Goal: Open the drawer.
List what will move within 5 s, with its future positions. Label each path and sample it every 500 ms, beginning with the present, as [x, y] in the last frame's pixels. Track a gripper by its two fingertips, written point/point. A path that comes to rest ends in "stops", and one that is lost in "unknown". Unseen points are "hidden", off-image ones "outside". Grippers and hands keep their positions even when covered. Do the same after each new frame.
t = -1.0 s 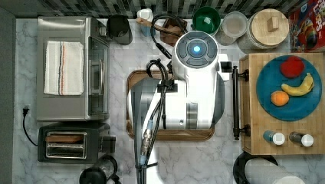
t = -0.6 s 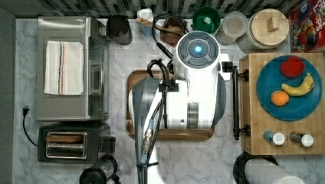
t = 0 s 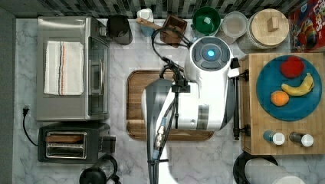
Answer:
wooden drawer with black handle: [273, 104] [273, 104] [273, 104] [273, 104] [273, 104] [273, 104] [273, 104] [273, 104] [273, 104] [272, 104] [262, 104]
gripper: [210, 92]/[186, 81] [227, 92]/[202, 91] [251, 100]/[226, 99] [254, 97]/[229, 96] [246, 94]/[223, 93] [248, 92]/[226, 91] [248, 89]/[226, 88] [244, 88]/[223, 87] [243, 91]/[222, 91] [241, 92]/[221, 89] [230, 92]/[210, 88]

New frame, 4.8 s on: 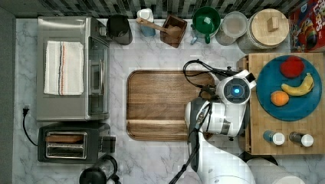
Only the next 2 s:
wooden drawer with black handle: [270, 104] [250, 104] [239, 104] [231, 104] [231, 104]
gripper: [237, 92]/[216, 88] [213, 91]/[193, 88] [193, 89]/[173, 86] stops

